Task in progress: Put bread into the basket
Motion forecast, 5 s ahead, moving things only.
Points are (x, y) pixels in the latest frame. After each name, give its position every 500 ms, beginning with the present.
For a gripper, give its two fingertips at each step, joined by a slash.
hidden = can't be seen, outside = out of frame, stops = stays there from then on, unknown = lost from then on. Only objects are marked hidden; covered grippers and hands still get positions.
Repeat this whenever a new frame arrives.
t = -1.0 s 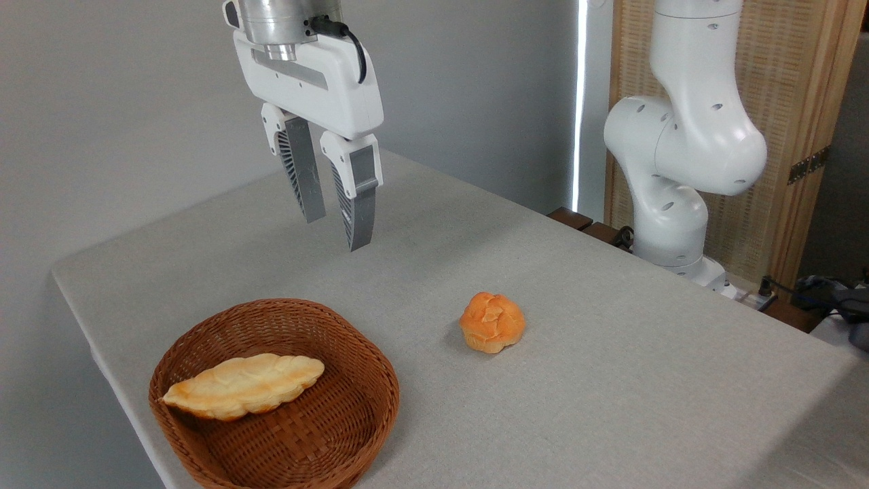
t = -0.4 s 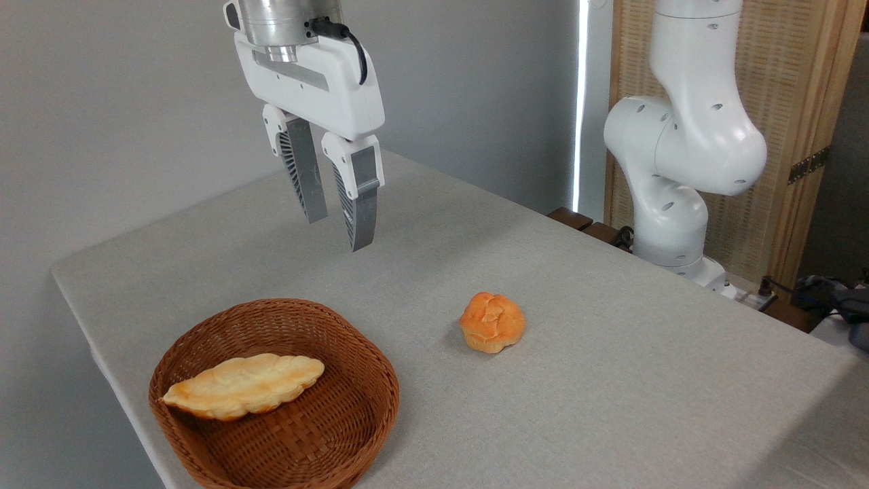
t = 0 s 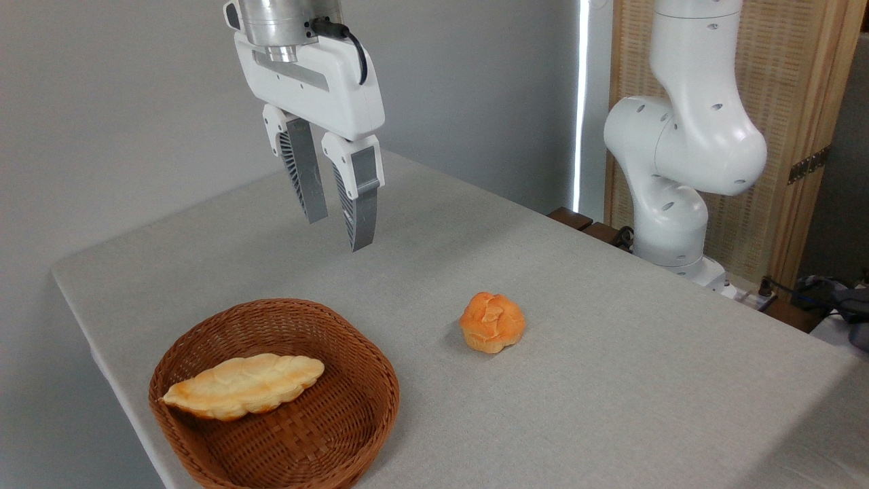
robot gripper: (316, 220)/(361, 247) (316, 220)/(361, 247) (323, 221)/(368, 249) (382, 232)/(422, 260) (425, 261)/(463, 289) (454, 277)/(489, 306) (475, 291)/(508, 319) (478, 296)/(511, 325) (481, 300)/(514, 328) stops

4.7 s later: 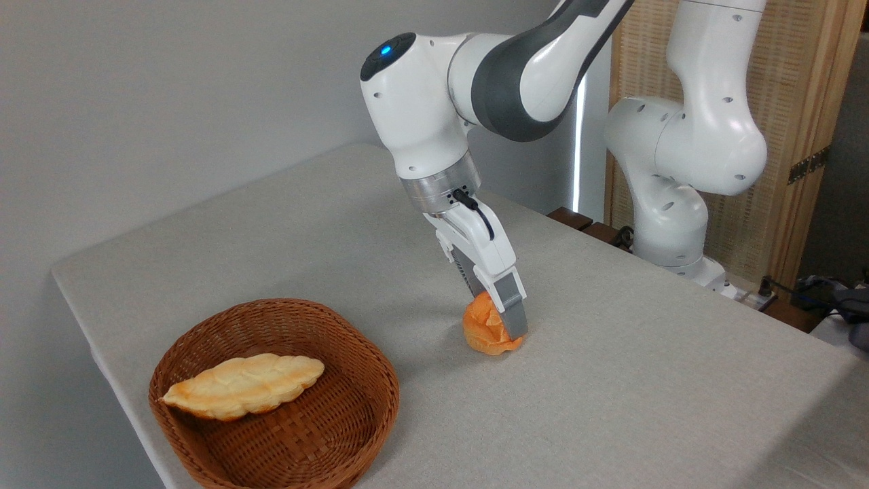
round orange bread roll: (494, 323) (489, 322) (484, 321) (463, 313) (383, 274) (318, 310) (284, 350) (265, 377) (260, 396) (248, 423) (240, 426)
robot gripper: (486, 306)/(519, 334) (481, 304)/(510, 330) (476, 303)/(502, 325) (457, 293)/(480, 314) (379, 253)/(402, 277) (314, 285)/(339, 311) (280, 323)/(305, 352) (260, 349)/(285, 380) (262, 354)/(291, 389) (268, 338)/(303, 374) (282, 292)/(323, 325)

